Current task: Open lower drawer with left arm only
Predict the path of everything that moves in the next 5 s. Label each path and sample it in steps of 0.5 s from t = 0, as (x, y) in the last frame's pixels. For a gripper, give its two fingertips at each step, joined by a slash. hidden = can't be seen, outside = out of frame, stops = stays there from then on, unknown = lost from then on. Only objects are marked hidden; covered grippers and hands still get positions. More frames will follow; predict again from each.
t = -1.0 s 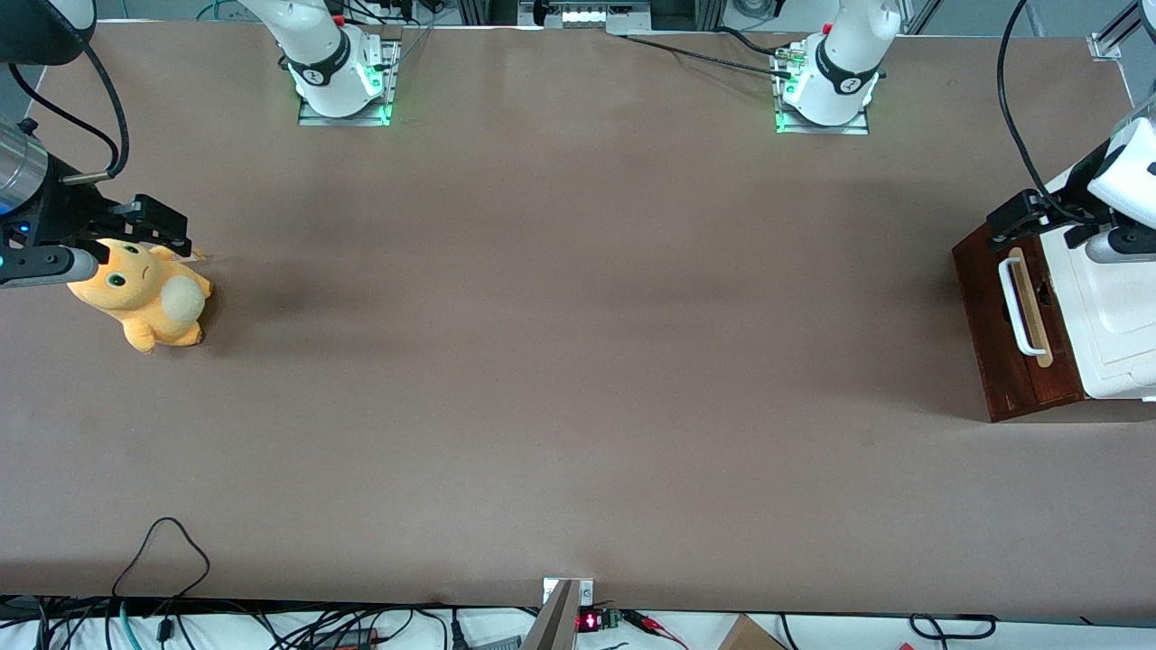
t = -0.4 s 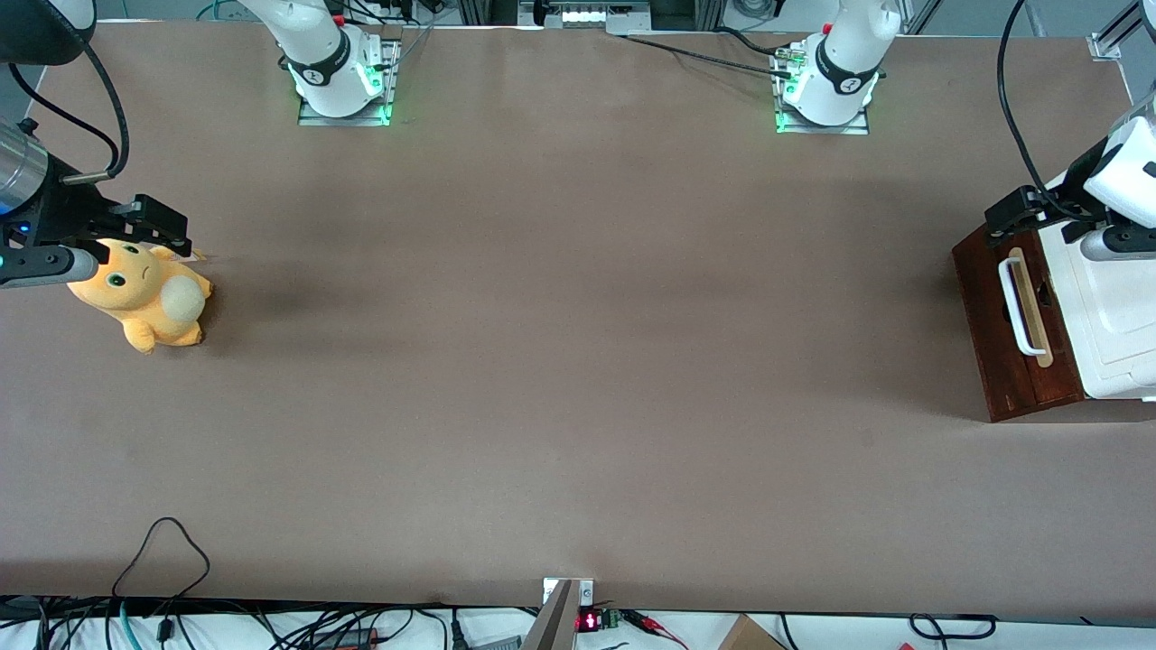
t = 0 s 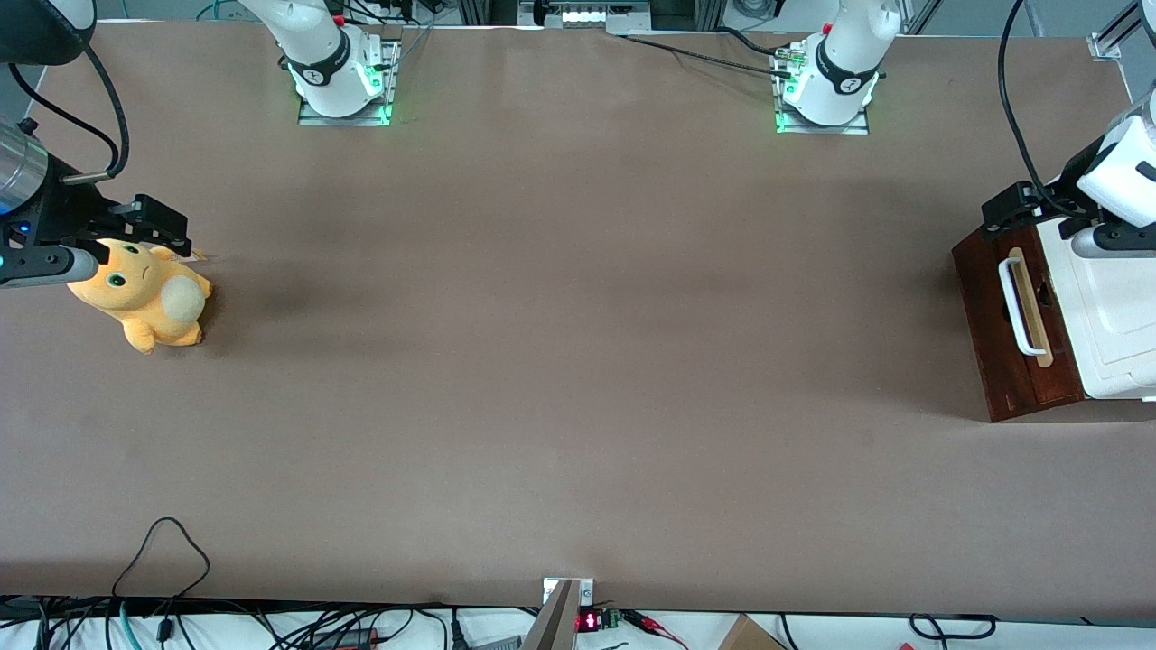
gripper: (985, 235)/(1058, 234) (1008, 244)/(1092, 240) (996, 277)/(1066, 260) (978, 290)/(1024, 272) (994, 304)/(1030, 289) (1003, 305)/(1031, 292) (1021, 302)/(1042, 293) (1025, 301)/(1040, 295) (1023, 307)/(1035, 302) stops

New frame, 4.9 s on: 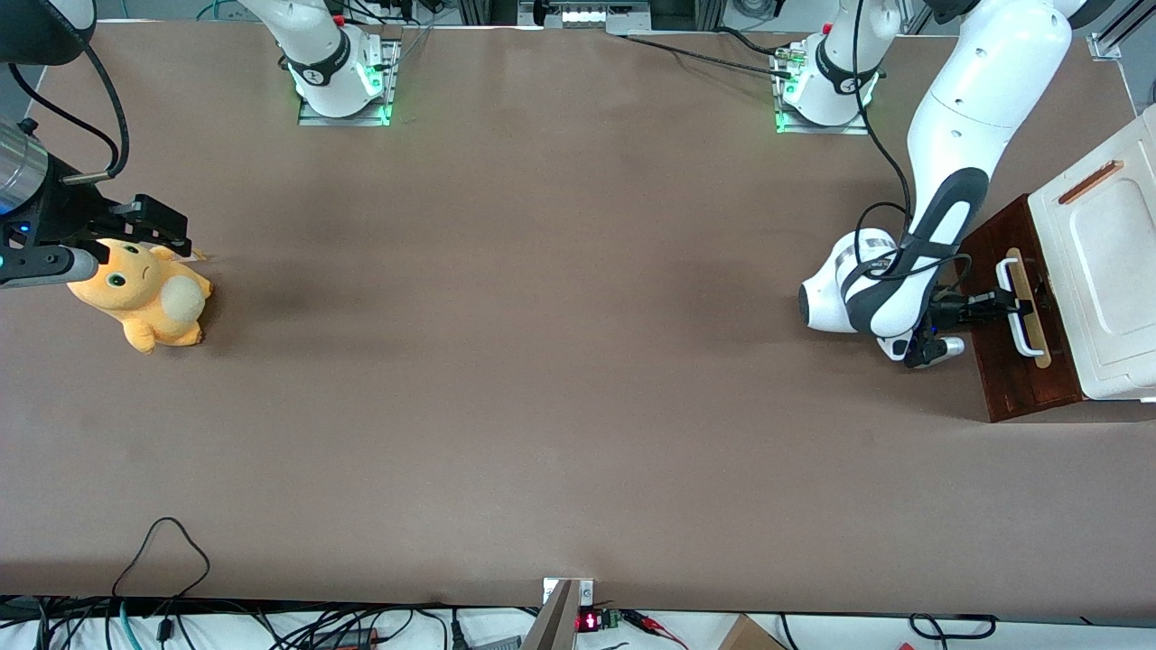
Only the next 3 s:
wooden drawer with white handle: (1057, 309) (1021, 309) (1002, 309) stops
gripper: (1027, 310)/(1034, 307) (985, 316)/(992, 313) (939, 323)/(951, 317) (880, 322)/(931, 304) (926, 281)/(1000, 272) (958, 252)/(1032, 255) (960, 245)/(1035, 248)

